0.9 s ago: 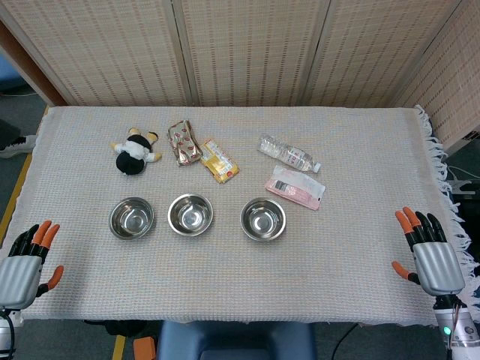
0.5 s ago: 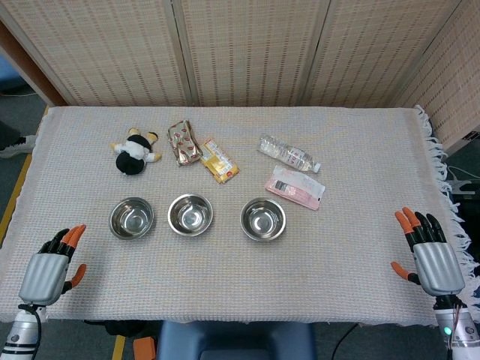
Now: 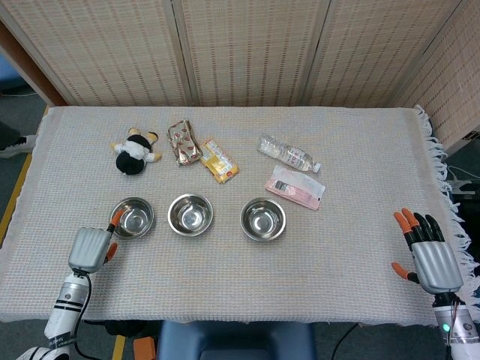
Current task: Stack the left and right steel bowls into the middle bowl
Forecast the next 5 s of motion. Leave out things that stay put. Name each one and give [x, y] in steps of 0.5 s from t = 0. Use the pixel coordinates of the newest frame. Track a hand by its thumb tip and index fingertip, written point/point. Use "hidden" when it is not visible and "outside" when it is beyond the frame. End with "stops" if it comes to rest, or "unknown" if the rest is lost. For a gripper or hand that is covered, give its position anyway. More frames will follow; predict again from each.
steel bowl: [131, 218] [131, 218] [133, 214] [163, 204] [189, 214] stops
steel bowl: [263, 219] [263, 219] [263, 219] [263, 219] [263, 219] [263, 219] [263, 219] [261, 217] [238, 213] [210, 212] [190, 212]
left robot hand: [115, 244]/[122, 210] [127, 245]/[131, 223] [126, 234]/[127, 223] [154, 227]/[155, 214] [179, 232]/[183, 220] [160, 238]/[170, 211] [102, 250]/[102, 216] [77, 254]/[73, 217] [73, 252]/[69, 216] [67, 252]/[62, 215] [58, 255]/[52, 216]
right robot hand: [393, 264]/[395, 213] [394, 264]/[397, 213] [392, 265]/[394, 214] [391, 266]/[391, 216] [395, 265]/[397, 214] [368, 262]/[366, 213] [300, 248]/[292, 205] [269, 238]/[260, 198] [245, 237]/[234, 194] [217, 235]/[207, 193] [219, 233]/[207, 194]

